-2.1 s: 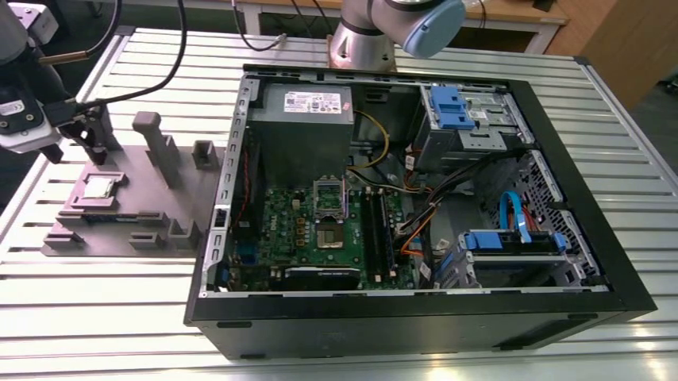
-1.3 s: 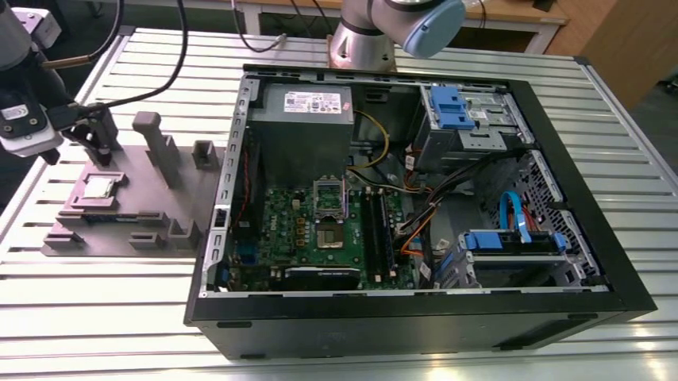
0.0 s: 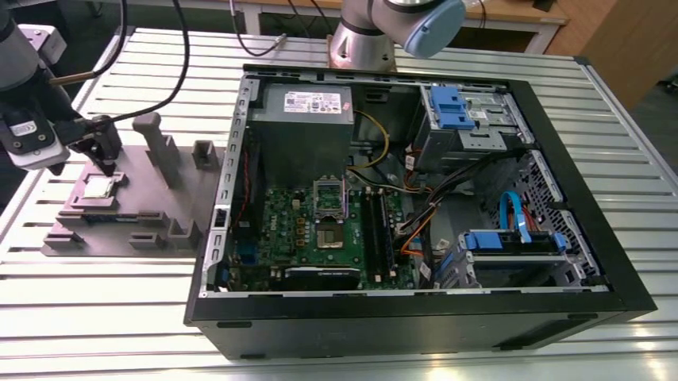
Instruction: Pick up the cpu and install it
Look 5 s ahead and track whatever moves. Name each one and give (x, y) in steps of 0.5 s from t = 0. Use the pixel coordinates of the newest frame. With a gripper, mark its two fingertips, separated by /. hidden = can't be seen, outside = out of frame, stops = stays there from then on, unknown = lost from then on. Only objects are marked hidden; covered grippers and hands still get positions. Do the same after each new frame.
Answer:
gripper: (114, 178)/(68, 178) (115, 180)/(69, 181) (118, 184)/(72, 185) (118, 187)/(73, 188) (120, 187)/(75, 188) (121, 189)/(77, 190) stops

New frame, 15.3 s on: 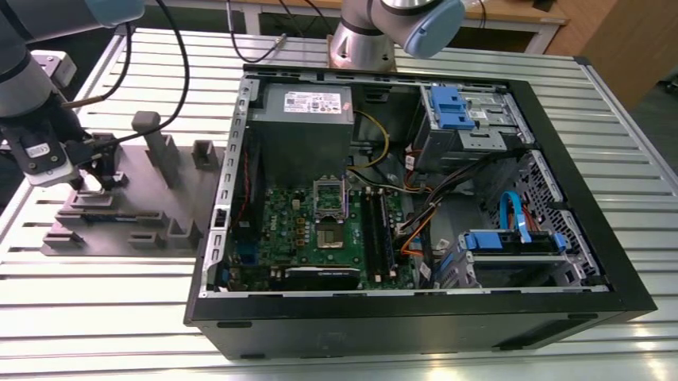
silver square CPU: (94, 182) (93, 181) (92, 180) (90, 178) (89, 176) (88, 174) stops

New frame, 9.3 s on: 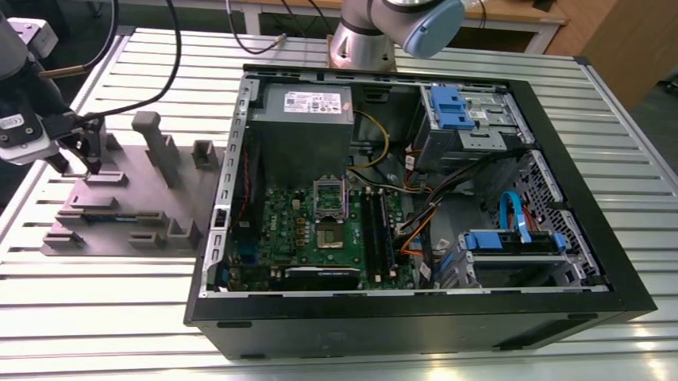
silver square CPU: (78, 164) (78, 163) (76, 161) (75, 161) (75, 160) (74, 159) (72, 157) (70, 155) stops
gripper: (99, 176)/(71, 176) (98, 174)/(70, 174) (97, 173)/(68, 172) (96, 172)/(67, 172) (96, 171)/(67, 171) (95, 170)/(66, 170) (93, 168)/(64, 168) stops

